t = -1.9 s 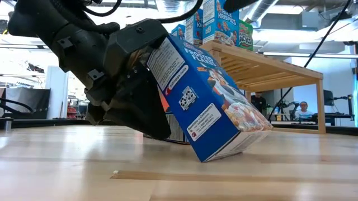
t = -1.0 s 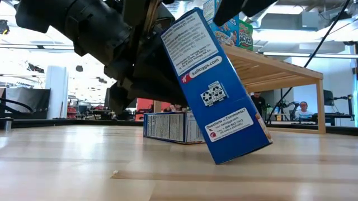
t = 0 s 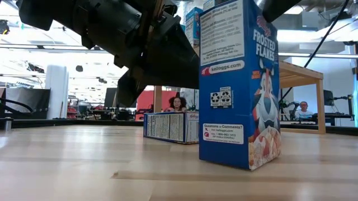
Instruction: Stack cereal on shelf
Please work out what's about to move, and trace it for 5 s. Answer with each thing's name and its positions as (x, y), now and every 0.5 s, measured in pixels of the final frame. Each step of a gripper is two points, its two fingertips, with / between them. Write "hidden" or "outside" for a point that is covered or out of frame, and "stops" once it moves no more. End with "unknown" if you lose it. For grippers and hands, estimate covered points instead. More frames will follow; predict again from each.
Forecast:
blue Frosted Flakes box: (239, 81) (240, 81) (240, 81) (241, 80) (248, 83) (284, 38) (309, 5) (292, 19) (275, 33) (264, 42) (263, 43)
robot's left gripper: (213, 84)/(214, 82) (212, 83)/(214, 82) (209, 88)/(210, 87) (209, 88)/(210, 87) (209, 88)/(210, 87) (210, 88)/(212, 86) (219, 70)/(220, 67) (220, 30)/(220, 27) (213, 21)/(214, 20) (211, 25)/(212, 24) (211, 30)/(212, 28)
robot's right gripper: (271, 33)/(219, 43) (267, 36)/(216, 50) (281, 40)/(223, 54) (279, 47)/(224, 59) (275, 53)/(240, 61) outside/(299, 2) outside (298, 20)/(288, 22) (275, 37)/(267, 38) (263, 44)/(255, 44) (262, 45)/(252, 44)

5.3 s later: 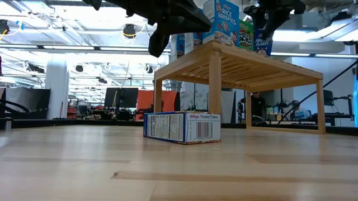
blue Frosted Flakes box: (262, 44) (256, 50) stops
blue Frosted Flakes box: (182, 127) (182, 127) (182, 127) (182, 127) (183, 128) (183, 129) (158, 129) (129, 116) (134, 115) (136, 116) (143, 116)
robot's left gripper: (212, 29)/(212, 27) (212, 29)/(212, 27) (208, 30)/(209, 29) (166, 76)/(166, 76) (165, 102)/(165, 102) (179, 111)/(179, 111) (144, 115)/(144, 115) (77, 140)/(77, 140) (78, 139)/(78, 139) outside outside
robot's right gripper: (263, 45)/(253, 45) (259, 37)/(249, 36) (256, 22)/(248, 21) outside outside outside outside outside outside (141, 7)/(152, 47) (113, 73)/(139, 97)

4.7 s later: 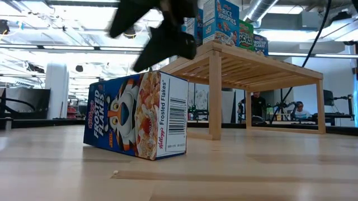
blue Frosted Flakes box: (136, 116) (148, 116) (157, 116) (159, 114) (163, 115) (164, 116) (165, 116) (165, 116) (163, 115) (161, 115) (160, 115)
robot's right gripper: (123, 45)/(144, 79) (111, 75)/(137, 97) (125, 51)/(148, 69) (120, 94)/(147, 104) (133, 77)/(159, 89) (157, 73)/(186, 84) (145, 69)/(178, 82) (139, 98)/(177, 107) (134, 55)/(177, 82) (132, 45)/(181, 79) (125, 35)/(170, 78)

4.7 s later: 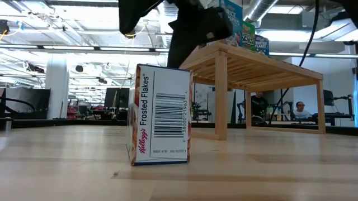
blue Frosted Flakes box: (160, 115) (160, 115) (160, 115) (160, 115) (159, 115) (160, 113) (163, 104) (167, 95) (169, 89) hidden hidden
robot's right gripper: (132, 39)/(180, 78) (157, 47)/(196, 72) (146, 63)/(182, 81) (132, 64)/(177, 88) (127, 89)/(175, 105) (117, 100)/(169, 115) (123, 107)/(163, 118) (131, 108)/(158, 115) (121, 65)/(146, 78) outside outside

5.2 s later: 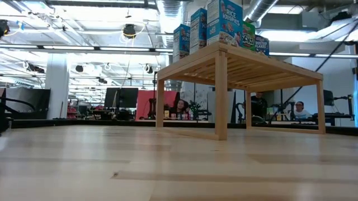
blue Frosted Flakes box: hidden (294, 10) (297, 24) (299, 34) (300, 21) (307, 25) (311, 31) (312, 31) (300, 31) (292, 30) (290, 30)
robot's left gripper: outside/(3, 127) (36, 138)/(46, 131) (61, 139)/(73, 132) (83, 138)/(96, 131) (97, 138)/(110, 132) (105, 137)/(118, 131) (113, 137)/(126, 131) (118, 136)/(131, 131) (121, 135)/(134, 130) (123, 132)/(136, 128) (125, 130)/(137, 126)
robot's right gripper: outside (286, 1)/(291, 7) (301, 11)/(300, 19) (301, 21)/(297, 30) (301, 7)/(295, 16) (309, 16)/(302, 22) (316, 19)/(306, 24) (319, 25)/(311, 30) (306, 21)/(297, 26) (299, 17)/(290, 22) (299, 18)/(291, 24)

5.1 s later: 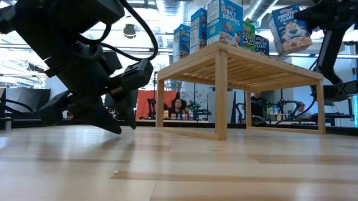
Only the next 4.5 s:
blue Frosted Flakes box: (290, 30) (294, 19) (300, 24) (298, 35) (293, 24) (290, 13) (294, 8) (288, 31) (286, 38) (285, 44)
robot's left gripper: (125, 130)/(137, 126) (125, 130)/(137, 126) (122, 134)/(134, 132) (123, 135)/(134, 133) (125, 134)/(137, 132) (127, 134)/(138, 132) (129, 135)/(140, 132) (131, 133)/(142, 130) stops
robot's right gripper: (296, 18)/(289, 24) (298, 10)/(293, 18) (302, 13)/(300, 20) (300, 25)/(300, 32) (301, 21)/(301, 27) outside/(289, 6) outside (289, 26)/(289, 31) (285, 39)/(286, 43) (285, 40)/(288, 46)

